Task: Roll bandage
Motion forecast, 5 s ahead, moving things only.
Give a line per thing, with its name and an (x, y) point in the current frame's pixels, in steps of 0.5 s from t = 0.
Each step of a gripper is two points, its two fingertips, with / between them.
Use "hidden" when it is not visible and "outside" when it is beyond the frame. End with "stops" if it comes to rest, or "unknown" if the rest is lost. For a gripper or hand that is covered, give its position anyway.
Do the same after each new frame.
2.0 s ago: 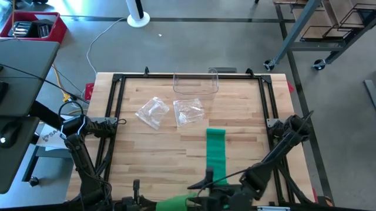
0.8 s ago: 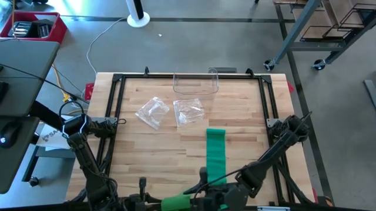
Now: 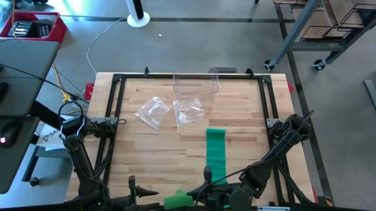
light green bandage: (179, 200) (178, 202) (178, 202) (178, 201) (179, 199) (179, 188) (178, 169) (178, 165) (176, 158) (173, 151) (171, 148)
robot's left gripper: (159, 194)/(160, 203) (164, 197)/(165, 206) (164, 196)/(165, 205) (168, 192)/(170, 202) (171, 197)/(171, 199) (168, 192)/(168, 192) (170, 163)/(170, 163) (169, 166)/(170, 166) (165, 150)/(165, 150) (157, 137)/(158, 137) (156, 136)/(156, 136)
robot's right gripper: (187, 196)/(187, 196) (187, 197)/(187, 197) (187, 197)/(187, 197) (187, 197)/(187, 197) (187, 195)/(187, 195) (194, 194)/(193, 185) (200, 203)/(199, 194) (195, 209)/(192, 200) (196, 210)/(193, 202) (188, 188)/(185, 181) (183, 172)/(181, 166)

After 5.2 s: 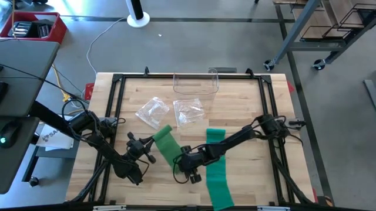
light green bandage: (170, 148) (175, 154) (175, 161) (175, 165) (175, 174) (175, 184) (174, 194) (173, 205) (172, 179) (169, 167) (168, 163)
robot's left gripper: (156, 136)/(156, 136) (152, 134)/(152, 134) (154, 144)/(154, 145) (159, 157)/(159, 158) (168, 183)/(168, 183) (165, 204)/(165, 204) (161, 205)/(161, 205) (165, 203)/(165, 203) (163, 178)/(163, 178) (159, 156)/(159, 156) (159, 152)/(159, 152)
robot's right gripper: (184, 169)/(183, 165) (194, 178)/(194, 178) (197, 189)/(197, 189) (196, 177)/(196, 177) (184, 144)/(184, 144) (184, 144)/(184, 144) (182, 175)/(182, 175) (189, 195)/(186, 188) (195, 195)/(193, 187) (184, 185)/(181, 178) (175, 181)/(172, 176)

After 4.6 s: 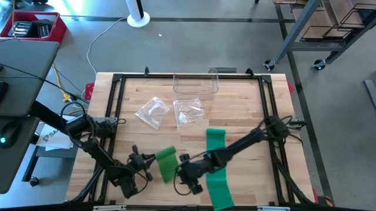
light green bandage: (168, 164) (168, 162) (168, 165) (170, 173) (172, 177) (172, 178) (171, 186) (167, 192) (163, 196) (164, 193) (167, 188)
robot's left gripper: (158, 154)/(159, 154) (159, 152)/(159, 152) (158, 152)/(159, 152) (161, 162)/(161, 162) (164, 179)/(164, 180) (165, 185)/(165, 186) (163, 190)/(163, 191) (160, 193)/(160, 194) (154, 194)/(154, 195) (156, 192)/(157, 193) (160, 188)/(160, 189)
robot's right gripper: (180, 184)/(178, 177) (174, 181)/(172, 176) (177, 188)/(177, 188) (176, 193)/(176, 193) (172, 170)/(172, 170) (170, 158)/(170, 158) (172, 167)/(172, 167) (175, 174)/(175, 172) (187, 180)/(185, 173) (199, 180)/(197, 175) (200, 177)/(199, 172)

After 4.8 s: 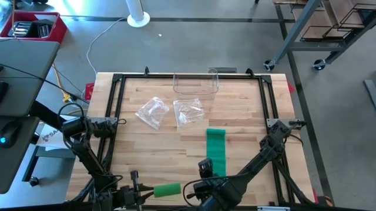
light green bandage: (167, 190) (168, 184) (169, 179) (169, 179) (170, 181) (170, 182) (170, 184) (171, 185) (175, 191) (177, 196) (177, 195)
robot's left gripper: (159, 189)/(159, 190) (160, 187)/(160, 187) (161, 180)/(161, 180) (161, 180)/(162, 180) (162, 181)/(162, 182) (163, 184)/(163, 185) (164, 185)/(164, 186) (157, 186)/(158, 189) (157, 185)/(158, 191) (164, 187)/(166, 199) (166, 190)/(166, 202)
robot's right gripper: (202, 175)/(200, 170) (194, 188)/(193, 182) (194, 190)/(192, 184) (215, 175)/(215, 167) (194, 182)/(191, 171) (181, 181)/(178, 171) (178, 184)/(177, 177) (178, 181)/(178, 181) (182, 187)/(182, 187) stops

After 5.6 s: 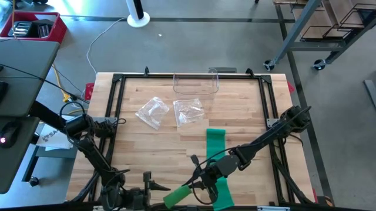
light green bandage: (177, 196) (174, 190) (176, 193) (175, 191) (175, 188) (174, 185) (170, 177) (178, 173) (182, 174) (180, 176) (175, 186)
robot's left gripper: (171, 190)/(171, 202) (164, 187)/(165, 192) (156, 191)/(156, 192) (165, 189)/(166, 201) (170, 187)/(171, 196) (167, 184)/(167, 184) (163, 177)/(163, 177) (172, 172)/(172, 172) (176, 173)/(176, 174) (174, 177)/(174, 177) (165, 187)/(165, 188)
robot's right gripper: (182, 188)/(182, 187) (182, 186)/(182, 186) (182, 187)/(182, 187) (182, 187)/(182, 187) (182, 186)/(182, 186) (183, 179)/(182, 174) (193, 190)/(191, 182) (187, 198)/(184, 193) (180, 175)/(178, 174) (184, 173)/(185, 166) (190, 179)/(189, 170)

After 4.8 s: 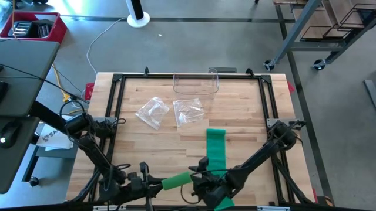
light green bandage: (177, 181) (172, 193) (166, 206) (167, 207) (169, 205) (172, 202) (174, 200) (173, 199) (172, 200) (173, 201) (172, 205)
robot's left gripper: (170, 181)/(170, 182) (162, 197)/(162, 197) (160, 206)/(160, 207) (161, 207)/(161, 208) (164, 204)/(164, 205) (167, 196)/(167, 198) (167, 197)/(167, 199) (165, 206)/(165, 206) (165, 196)/(165, 200) (165, 198)/(165, 199) (162, 208)/(162, 208)
robot's right gripper: (188, 174)/(188, 167) (186, 191)/(183, 181) (188, 193)/(185, 182) (185, 202)/(181, 191) (183, 206)/(180, 195) (181, 196)/(181, 196) (183, 199)/(183, 197) (179, 195)/(178, 191) (182, 194)/(182, 194) (184, 196)/(184, 194) (182, 204)/(179, 196)

